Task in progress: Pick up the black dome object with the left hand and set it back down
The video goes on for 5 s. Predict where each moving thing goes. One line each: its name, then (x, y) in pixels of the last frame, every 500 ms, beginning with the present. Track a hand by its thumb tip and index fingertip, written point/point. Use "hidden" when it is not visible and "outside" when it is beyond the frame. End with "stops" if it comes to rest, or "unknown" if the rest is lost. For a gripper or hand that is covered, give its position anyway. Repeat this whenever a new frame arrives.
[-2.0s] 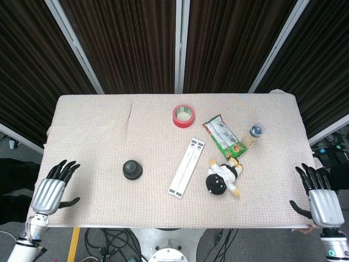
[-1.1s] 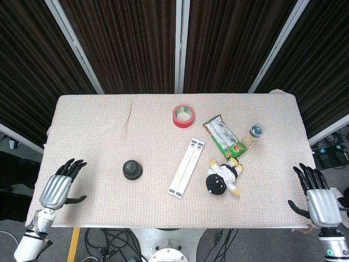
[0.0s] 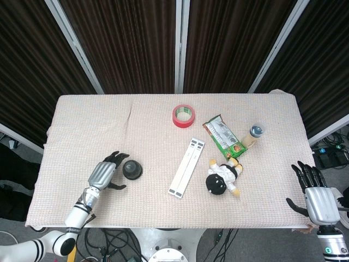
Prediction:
black dome cover: (132, 169) (132, 169) (132, 169) (132, 169) (132, 169) (133, 166) (126, 155) (124, 144) (128, 148) (128, 147) (139, 159)
black round base with dice: (133, 170) (133, 170) (133, 170) (133, 170) (133, 170) (133, 168) (127, 156) (125, 145) (128, 149) (129, 149) (139, 160)
left robot hand: (126, 186)/(129, 156) (133, 185)/(136, 156) (134, 183)/(137, 156) (136, 182)/(140, 156) (136, 181)/(140, 157) (136, 178)/(139, 157) (130, 168)/(132, 147) (128, 157)/(131, 135) (130, 160)/(135, 139) (130, 160)/(136, 139) (139, 173)/(148, 152)
right robot hand: (286, 198)/(291, 165) (288, 199)/(294, 165) (290, 199)/(296, 165) (291, 199)/(297, 165) (292, 199)/(298, 165) stops

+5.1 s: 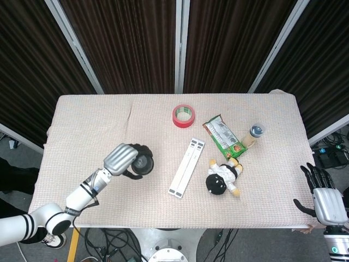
black dome cover: (142, 163) (110, 131) (126, 149) (128, 143) (131, 149) (134, 151) (133, 149) (150, 169) (101, 117) (153, 172) (105, 125)
black round base with dice: (143, 164) (111, 133) (127, 150) (129, 144) (131, 151) (134, 152) (133, 150) (150, 171) (101, 118) (153, 174) (106, 126)
left robot hand: (142, 177)/(152, 156) (113, 144)/(116, 122) (127, 162)/(134, 141) (129, 155)/(137, 135) (134, 163)/(139, 141) (136, 165)/(142, 143) (135, 162)/(141, 140) (150, 184)/(159, 162) (106, 130)/(105, 108) (153, 187)/(162, 165) (110, 136)/(111, 116)

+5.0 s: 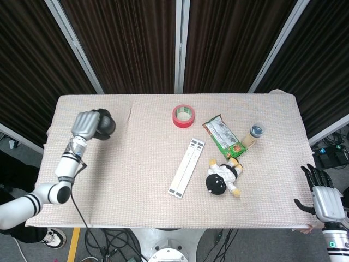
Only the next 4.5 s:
black dome cover: (105, 125) (131, 153) (123, 154) (127, 159) (129, 162) (129, 163) (128, 162) (125, 156) (111, 150) (110, 152)
black round base with dice: (106, 126) (132, 154) (124, 155) (128, 161) (130, 163) stops
left robot hand: (110, 136)/(111, 116) (134, 166)/(139, 144) (128, 166)/(130, 145) (131, 171)/(133, 151) (135, 173)/(137, 147) (132, 173)/(138, 146) (126, 171)/(136, 144) (121, 165)/(132, 139) (108, 159)/(117, 131) (107, 162)/(115, 130)
right robot hand: (294, 199)/(301, 166) (293, 199)/(299, 166) (290, 197)/(296, 164) (285, 197)/(290, 164) (287, 197)/(291, 164) stops

